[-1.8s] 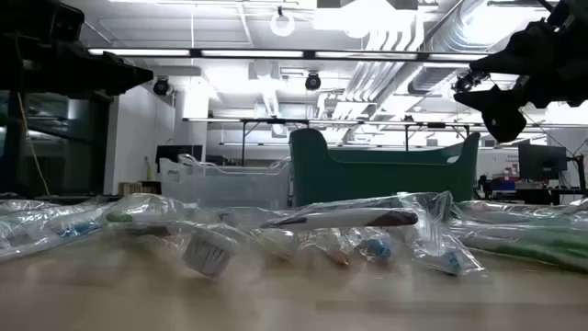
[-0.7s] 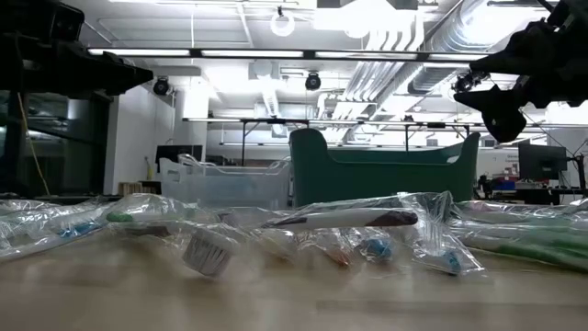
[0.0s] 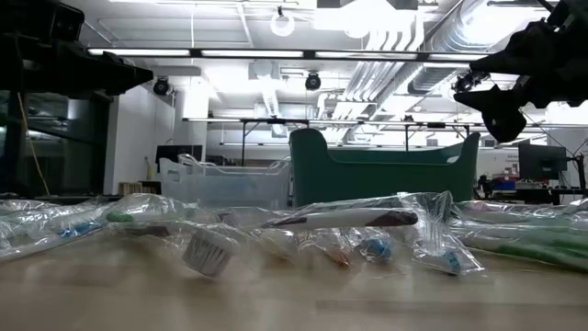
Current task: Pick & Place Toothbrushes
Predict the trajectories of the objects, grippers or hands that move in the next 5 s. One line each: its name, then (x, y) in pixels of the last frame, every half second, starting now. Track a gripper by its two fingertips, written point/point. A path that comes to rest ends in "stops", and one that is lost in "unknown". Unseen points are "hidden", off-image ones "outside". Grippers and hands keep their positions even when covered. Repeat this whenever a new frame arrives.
robot's left gripper: (150, 86)/(131, 86) (150, 86)/(132, 84) (152, 83)/(135, 80) (144, 141)/(130, 131) (112, 146)/(82, 127) (140, 119)/(127, 99) (71, 158)/(81, 147) (29, 173)/(42, 167) outside/(12, 197) outside/(8, 218) outside

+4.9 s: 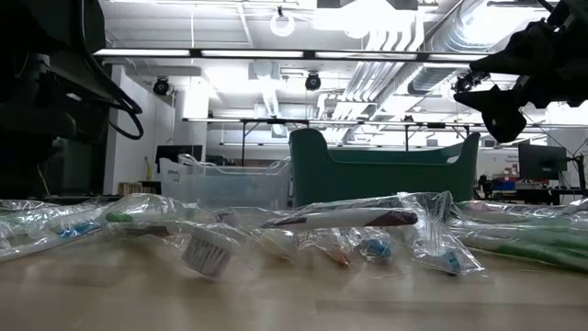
wrapped pale toothbrush: (18, 208) (17, 208) (54, 177) (117, 124) (179, 71) (220, 82) (231, 133) (233, 177) (233, 197) stops
robot's left gripper: outside/(2, 224) outside (59, 177)/(59, 177) (169, 76)/(169, 76) (219, 20)/(219, 20) (249, 52)/(249, 52) (250, 129)/(250, 129) (250, 150)/(250, 151) (250, 135)/(246, 137) (210, 105)/(208, 102) (177, 101)/(175, 100)

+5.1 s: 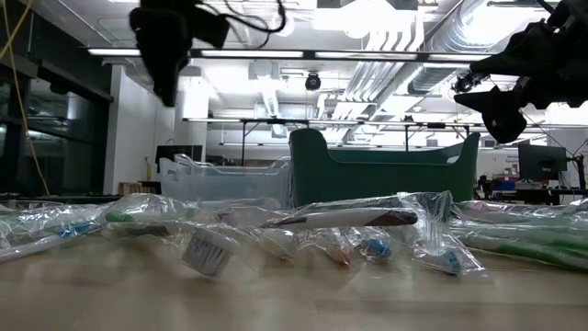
wrapped red and white toothbrush: (20, 218) (20, 218) (20, 218) (20, 218) (20, 218) (20, 216) (20, 212) (91, 177) (161, 141) (231, 105) (239, 142)
wrapped green and white toothbrush: (44, 229) (44, 229) (44, 229) (44, 229) (44, 229) (44, 229) (52, 231) stops
wrapped black and white toothbrush: (184, 241) (184, 241) (184, 241) (184, 241) (184, 241) (184, 241) (223, 249) (226, 250) (229, 251) stops
robot's left gripper: (165, 110)/(163, 110) (77, 132)/(78, 132) (3, 133)/(7, 132) outside outside outside outside (78, 136)/(78, 136) (194, 100)/(194, 100) (237, 105)/(237, 105) (244, 142)/(244, 142)

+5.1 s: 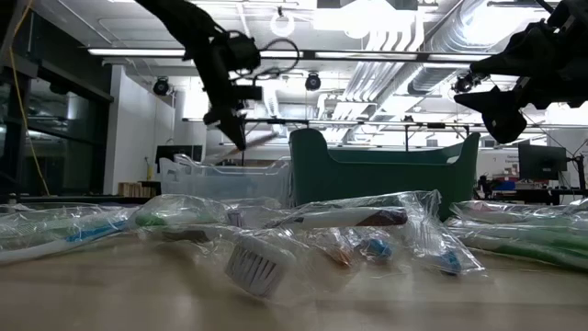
robot's left gripper: (243, 149)/(243, 150) (243, 160)/(241, 161) (231, 151)/(227, 152) (204, 120)/(202, 117) (166, 132)/(167, 129) (136, 144)/(145, 139) (145, 184)/(154, 184) (160, 191)/(166, 190) (142, 213)/(144, 217) (122, 226)/(124, 232) (109, 227)/(121, 232)

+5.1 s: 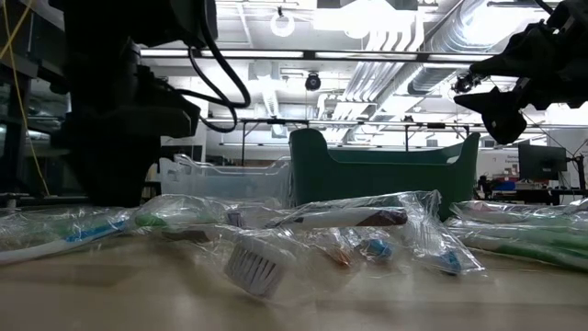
wrapped green toothbrush: (51, 222) (51, 222) (51, 222) (58, 195) (99, 144) (175, 121) (222, 116) (228, 145) (230, 161) hidden hidden
robot's left gripper: (103, 228)/(117, 233) (65, 234)/(83, 238) (67, 235)/(76, 237) (76, 223)/(76, 223) (144, 118)/(145, 118) (228, 95)/(228, 95) (256, 108)/(256, 108) (264, 144)/(264, 144) (264, 157)/(264, 157) (258, 158)/(261, 158) (245, 137)/(247, 136)

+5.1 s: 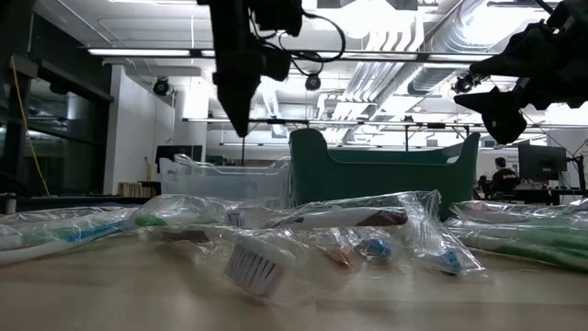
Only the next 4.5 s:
wrapped green and white toothbrush: (57, 232) (57, 232) (57, 232) (57, 232) (57, 232) (57, 232) (59, 231) (81, 209) (147, 154) (213, 114)
wrapped black and white toothbrush: (231, 252) (231, 252) (231, 252) (231, 252) (231, 252) (231, 252) (268, 257) (377, 274) stops
wrapped maroon and white toothbrush: (335, 218) (335, 218) (335, 218) (335, 218) (335, 218) (335, 218) (333, 220) (326, 225) stops
robot's left gripper: (239, 136)/(241, 134) (220, 123)/(227, 121) (176, 118)/(189, 116) (113, 152)/(120, 155) (88, 193)/(90, 198) (72, 229)/(72, 235) (61, 245)/(58, 248) (54, 223)/(54, 224) (159, 158)/(159, 159) (230, 118)/(230, 118)

